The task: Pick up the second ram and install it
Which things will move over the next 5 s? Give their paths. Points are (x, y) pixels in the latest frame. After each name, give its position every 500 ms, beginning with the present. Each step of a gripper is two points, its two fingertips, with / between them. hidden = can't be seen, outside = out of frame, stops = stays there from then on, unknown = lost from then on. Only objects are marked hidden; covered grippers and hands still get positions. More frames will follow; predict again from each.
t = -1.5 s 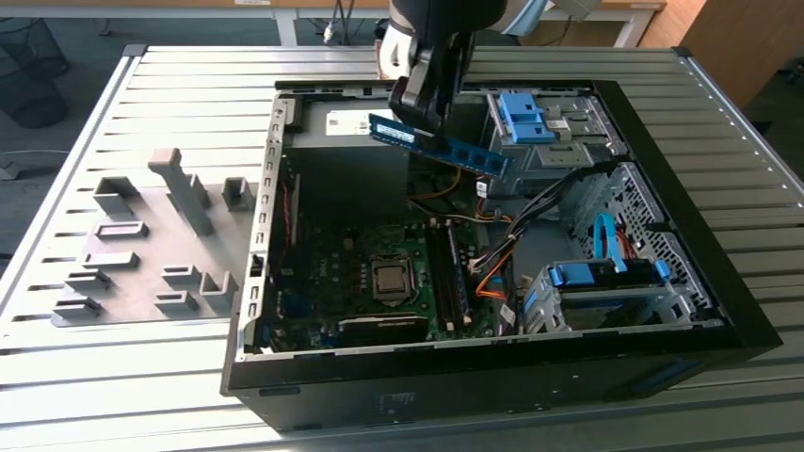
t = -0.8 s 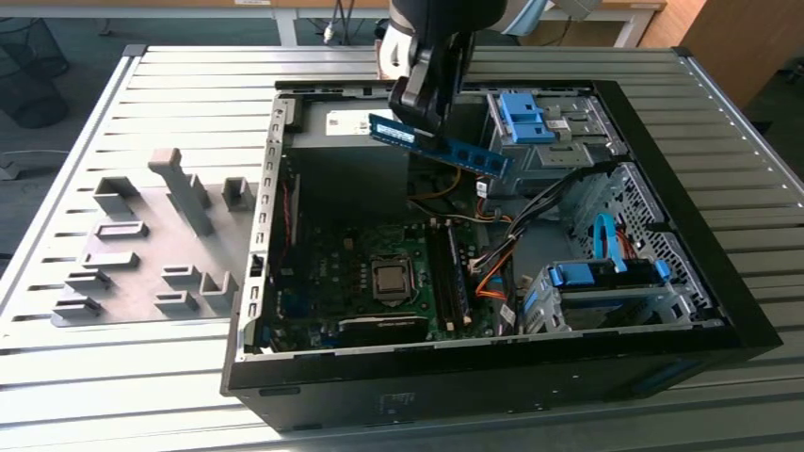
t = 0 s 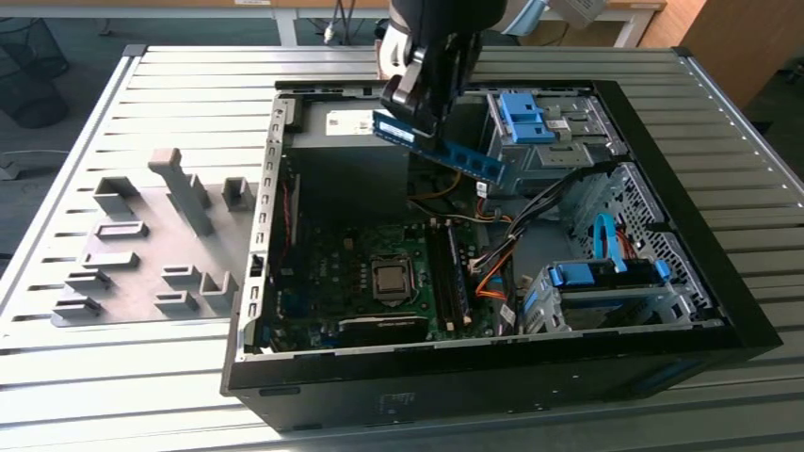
blue RAM stick: (438, 149) (438, 152) (438, 154) (438, 157) (438, 161) (438, 163) (438, 166) (438, 168) (437, 170) stops

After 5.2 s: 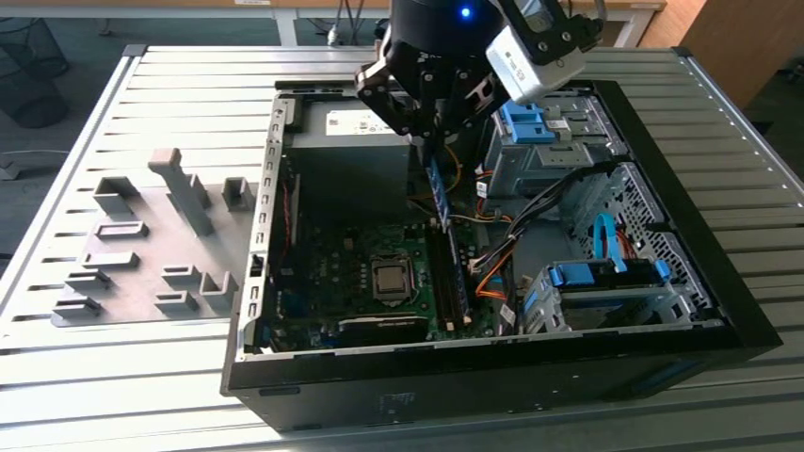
blue RAM stick: (435, 177) (438, 182) (441, 185) (445, 187) (445, 189) (445, 191) stops
gripper: (430, 169)/(426, 170) (432, 172)/(428, 173) (439, 178)/(435, 178) (442, 180)/(438, 180) (442, 180)/(438, 181) (442, 181)/(438, 182) (442, 185)/(438, 186) stops

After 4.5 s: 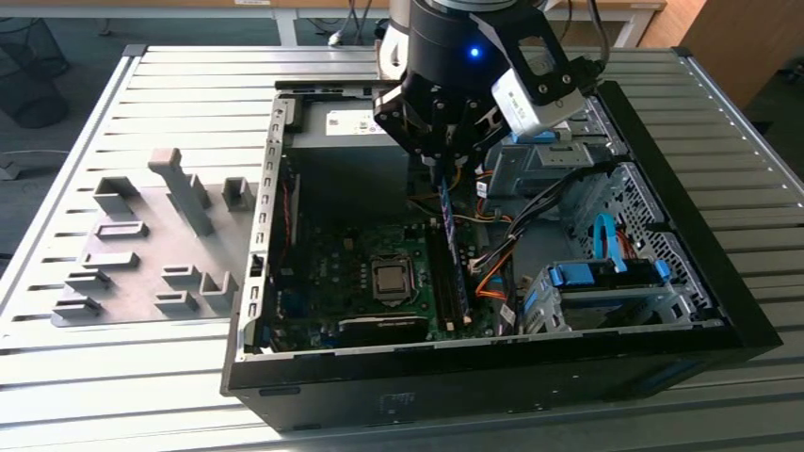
blue RAM stick: (443, 193) (443, 196) (443, 202) (443, 208) (442, 214) (442, 217) (442, 220) (445, 224) (450, 230) stops
gripper: (441, 187)/(438, 187) (441, 190)/(437, 190) (443, 195)/(439, 195) (442, 201)/(438, 201) (441, 206)/(437, 206) (440, 213)/(436, 214) (440, 217)/(437, 217) (442, 217)/(439, 217) (447, 221)/(443, 221) stops

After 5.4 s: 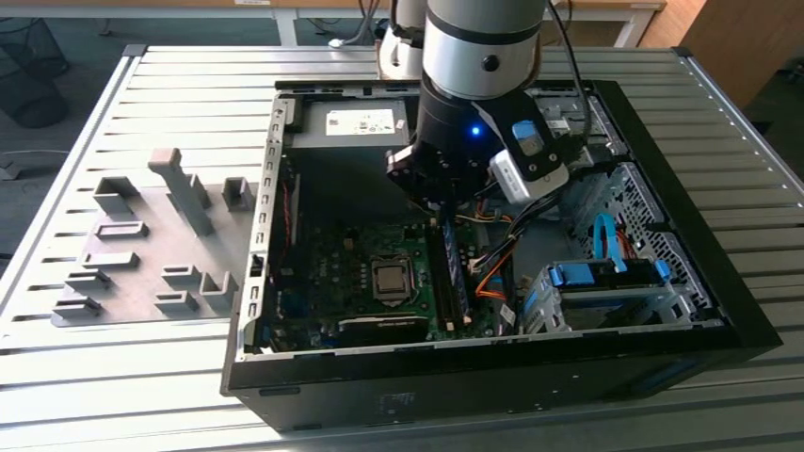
blue RAM stick: (448, 235) (448, 239) (447, 242) (446, 245) (446, 247) (446, 248) (446, 250) (445, 254) (445, 257) stops
gripper: (446, 226)/(442, 226) (445, 231)/(442, 231) (444, 235)/(441, 235) (444, 236)/(441, 236) (444, 236)/(441, 236) (444, 236)/(441, 236) (444, 241)/(441, 241) (444, 245)/(441, 245) (443, 251)/(440, 251) stops

